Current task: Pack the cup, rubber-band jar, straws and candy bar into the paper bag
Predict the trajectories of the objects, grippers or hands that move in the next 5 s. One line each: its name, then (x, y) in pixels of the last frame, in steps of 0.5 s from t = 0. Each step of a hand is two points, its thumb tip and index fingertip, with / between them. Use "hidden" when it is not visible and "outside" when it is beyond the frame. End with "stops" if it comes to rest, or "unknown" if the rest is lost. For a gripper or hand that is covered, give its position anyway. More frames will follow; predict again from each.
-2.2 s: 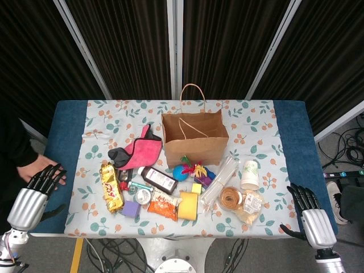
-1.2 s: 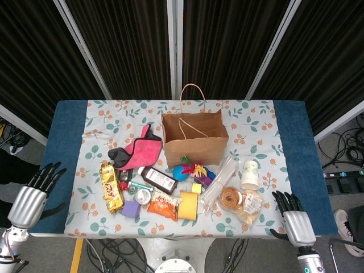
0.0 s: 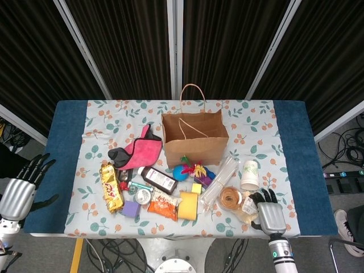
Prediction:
clear snack bag with white label: (247, 207) (253, 206) (253, 170) (226, 121) (215, 113) hidden hidden hidden hidden hidden hidden
left robot hand: (59, 195)/(55, 160) (61, 196)/(59, 162) (62, 195)/(60, 160) (61, 190)/(59, 154) (61, 186)/(58, 151) (59, 185)/(54, 150) (59, 185)/(54, 149) (64, 188)/(61, 152) (66, 190)/(65, 155) (66, 188)/(66, 153) (68, 186)/(68, 150)
right robot hand: (252, 222)/(250, 196) (260, 217)/(259, 196) (261, 185)/(263, 162) (235, 137)/(236, 112) (224, 126)/(222, 101) (216, 133)/(211, 105) (224, 140)/(220, 107) (243, 162)/(245, 127) (253, 184)/(257, 148) (252, 183)/(256, 150) (250, 187)/(251, 153)

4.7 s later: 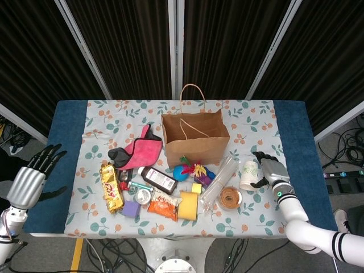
stack of white paper cups: (249, 176) (250, 176) (249, 176) (250, 180) (252, 159) (235, 115) (218, 114) (210, 120) (211, 120) (209, 119) (208, 132)
left robot hand: (67, 187)/(67, 151) (69, 185)/(68, 150) (67, 185)/(66, 149) (67, 186)/(67, 150) (69, 187)/(69, 151) (67, 182)/(65, 147) (64, 181)/(62, 145) (63, 181)/(59, 145) (65, 183)/(62, 146) (65, 178)/(61, 141) (66, 177)/(61, 140)
right robot hand: (251, 184)/(253, 153) (250, 189)/(250, 154) (245, 191)/(246, 158) (243, 189)/(246, 156) (246, 173)/(250, 134) (226, 133)/(236, 86) (213, 131)/(217, 86) (206, 136)/(208, 93) (210, 133)/(214, 87) (218, 129)/(216, 86) (210, 127)/(207, 86)

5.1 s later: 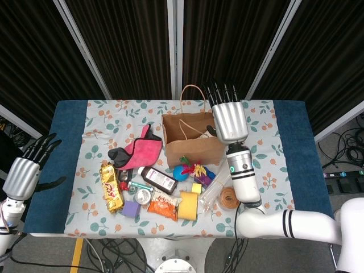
clear jar of rubber bands: (230, 198) (230, 198) (230, 198) (230, 198) (230, 199) (229, 172) (217, 136) (195, 119) (184, 131) (177, 141) (177, 141)
left robot hand: (66, 177)/(61, 140) (73, 180)/(71, 144) (70, 182)/(68, 146) (67, 182)/(64, 146) (66, 182)/(63, 146) (69, 182)/(66, 146) (65, 181)/(62, 144) (61, 179)/(55, 142) (61, 179)/(54, 142) (63, 179)/(56, 142) (66, 182)/(61, 144)
right robot hand: (208, 126)/(205, 86) (247, 161)/(242, 121) (242, 196)/(233, 162) (234, 214)/(222, 184) (231, 212)/(223, 185) (230, 187)/(224, 159) (219, 153)/(214, 123) (198, 135)/(191, 103) (191, 143)/(180, 108) (202, 134)/(195, 94) (240, 157)/(235, 125)

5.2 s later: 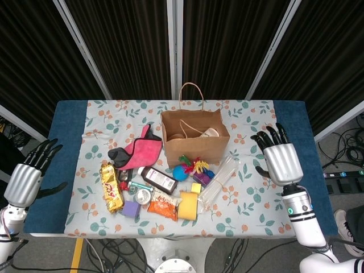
bundle of clear wrapped straws: (217, 184) (217, 184) (217, 184) (217, 184) (219, 183) (231, 180) (259, 141) (242, 112) (240, 102) (243, 98) (225, 110)
left robot hand: (67, 183)/(63, 146) (65, 184)/(61, 147) (62, 183)/(57, 146) (60, 182)/(55, 145) (60, 182)/(54, 145) (64, 183)/(59, 146) (65, 183)/(59, 146) (60, 182)/(53, 144) (59, 179)/(50, 142) (58, 176)/(49, 139) (54, 176)/(44, 138)
right robot hand: (256, 167)/(251, 137) (247, 188)/(233, 167) (231, 186)/(215, 167) (229, 185)/(215, 166) (230, 183)/(218, 167) (244, 179)/(233, 160) (277, 142)/(272, 119) (253, 121)/(245, 92) (247, 113)/(239, 83) (248, 107)/(240, 80) (228, 120)/(220, 94)

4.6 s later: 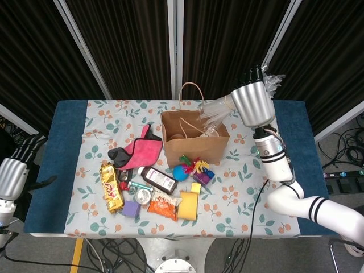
bundle of clear wrapped straws: (239, 100) (222, 113) (209, 121) stops
left robot hand: (56, 176)/(47, 139) (53, 176)/(43, 138) (53, 177)/(43, 139) (56, 180)/(48, 142) (65, 185)/(64, 149) (82, 198)/(97, 174) (94, 203)/(118, 189) (99, 198)/(120, 189) (102, 196)/(121, 189) (104, 195)/(121, 189) (101, 195)/(118, 188)
right robot hand: (243, 109)/(235, 83) (224, 122)/(216, 97) (209, 130)/(198, 101) (243, 142)/(229, 95) (263, 164)/(273, 120) (270, 191)/(276, 146) (274, 204)/(278, 159) (274, 199)/(279, 155) (274, 196)/(280, 153) (274, 194)/(282, 152) (271, 194)/(279, 151)

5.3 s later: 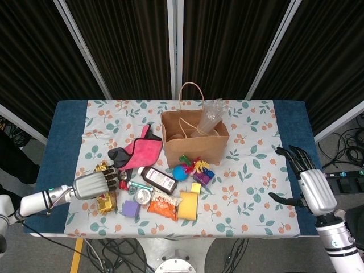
gold-wrapped candy bar: (105, 188) (106, 186) (101, 172) (92, 135) (116, 105) (147, 101) (180, 103) (189, 104) (194, 111) (194, 126) (192, 138)
left robot hand: (100, 196)/(116, 188) (107, 197)/(116, 186) (104, 181)/(110, 169) (90, 146)/(95, 133) (113, 118)/(114, 99) (143, 116)/(143, 94) (177, 116)/(173, 94) (188, 116)/(181, 95) (193, 123)/(186, 104) (192, 126)/(186, 101) (189, 121)/(182, 89)
right robot hand: (269, 193)/(276, 151) (274, 193)/(282, 150) (276, 192)/(284, 149) (278, 196)/(287, 154) (288, 207)/(293, 171) (301, 203)/(307, 172) (307, 202)/(316, 172) (309, 203)/(320, 174) (312, 204)/(322, 175) (313, 202)/(324, 173) (313, 201)/(325, 171)

